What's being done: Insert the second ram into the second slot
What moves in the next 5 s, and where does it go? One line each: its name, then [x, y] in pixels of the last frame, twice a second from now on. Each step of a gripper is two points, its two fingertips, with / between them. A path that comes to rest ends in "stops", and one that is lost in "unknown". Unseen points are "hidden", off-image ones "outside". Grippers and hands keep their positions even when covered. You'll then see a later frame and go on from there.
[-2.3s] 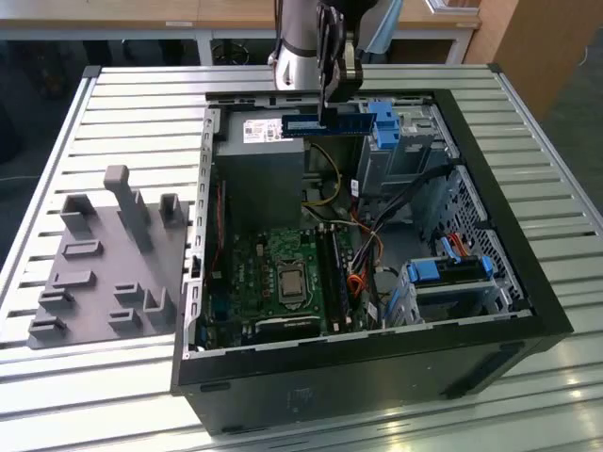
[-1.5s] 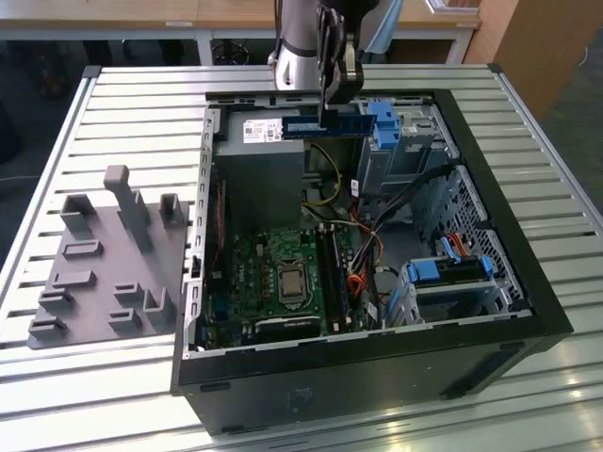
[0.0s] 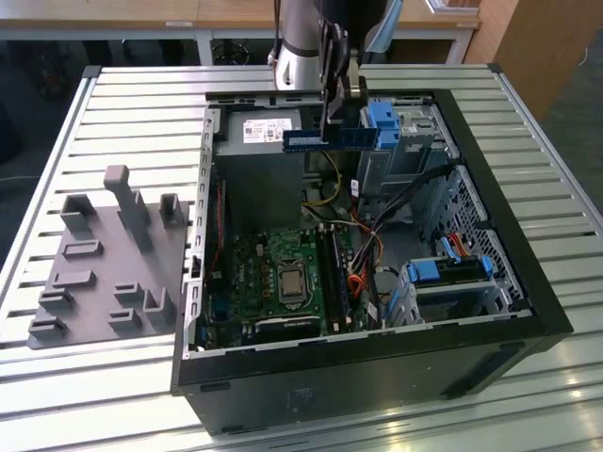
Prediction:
blue RAM stick: [331, 140] [331, 144] [332, 147] [333, 151] [334, 154] [334, 157] [334, 159] [335, 162] stops
black two-finger gripper: [331, 138]/[331, 135] [331, 142]/[331, 138] [332, 146]/[332, 142] [332, 150]/[332, 146] [333, 153]/[333, 149] [333, 156]/[333, 152] [333, 158]/[333, 155] [334, 161]/[334, 157] stops

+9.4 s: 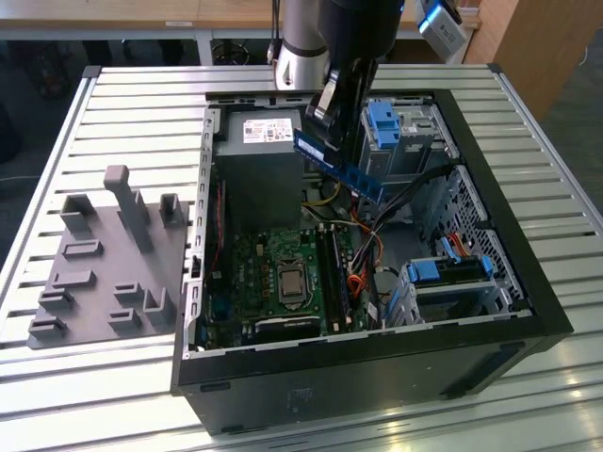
blue RAM stick: [337, 167] [338, 167] [338, 167] [338, 168] [338, 169] [338, 171] [338, 173] [338, 174] [338, 178] [338, 182] [338, 187]
black two-finger gripper: [334, 165]/[337, 162] [334, 165]/[338, 162] [334, 165]/[338, 162] [334, 165]/[339, 162] [334, 165]/[339, 162] [334, 166]/[340, 164] [334, 168]/[340, 166] [334, 170]/[341, 169] [334, 173]/[341, 172] [334, 178]/[341, 177] [334, 182]/[341, 182]

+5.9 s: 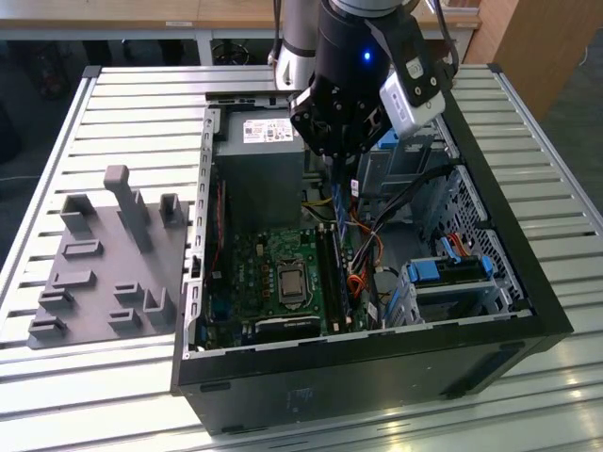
blue RAM stick: [337, 195] [337, 200] [337, 204] [336, 209] [336, 213] [335, 217] [335, 218] [335, 221] [335, 224] [335, 228] [335, 231]
black two-finger gripper: [334, 190]/[341, 190] [334, 195]/[341, 195] [334, 200]/[340, 200] [334, 204]/[340, 204] [333, 208]/[340, 208] [333, 212]/[339, 212] [333, 214]/[339, 214] [333, 216]/[339, 216] [332, 220]/[339, 220] [332, 223]/[339, 223] [332, 227]/[338, 227]

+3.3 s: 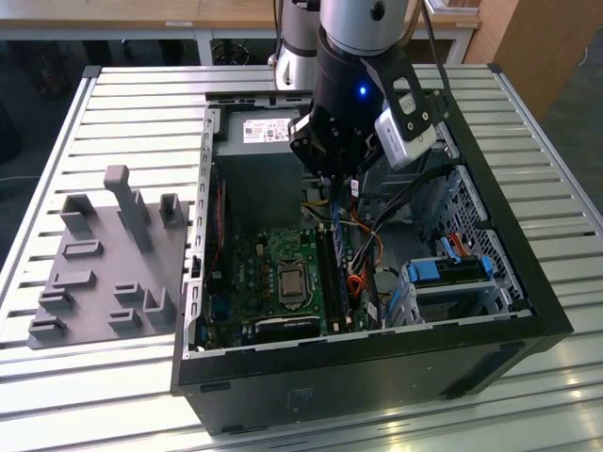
blue RAM stick: [335, 219] [335, 223] [335, 226] [335, 230] [334, 234] [334, 238] [334, 243] [334, 248] [333, 251] [333, 254] [333, 257]
black two-finger gripper: [333, 215]/[339, 215] [332, 218]/[339, 218] [332, 222]/[339, 222] [332, 225]/[338, 225] [332, 229]/[338, 229] [331, 234]/[338, 234] [330, 238]/[337, 238] [330, 243]/[336, 243] [330, 246]/[336, 246] [329, 249]/[336, 249] [329, 252]/[336, 252]

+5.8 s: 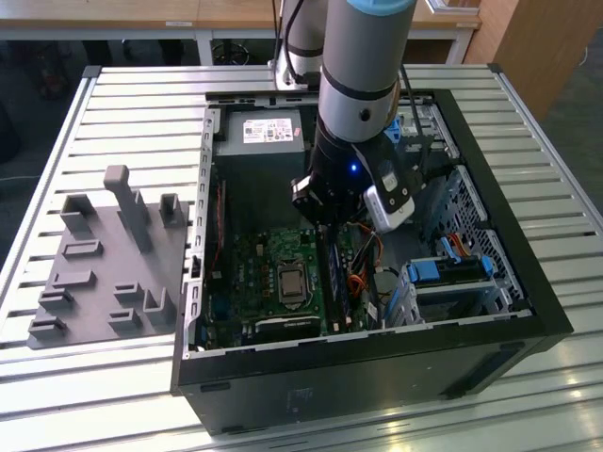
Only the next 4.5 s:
blue RAM stick: [333, 262] [332, 263] [332, 265] [332, 266] [332, 268] [332, 269] [332, 270] [332, 271] stops
black two-finger gripper: [329, 257]/[335, 257] [329, 258]/[335, 258] [328, 260]/[335, 260] [328, 261]/[335, 261] [328, 262]/[335, 262] [328, 263]/[334, 263] [329, 264]/[334, 264] [329, 266]/[335, 266] [329, 268]/[335, 268] [330, 271]/[335, 271]

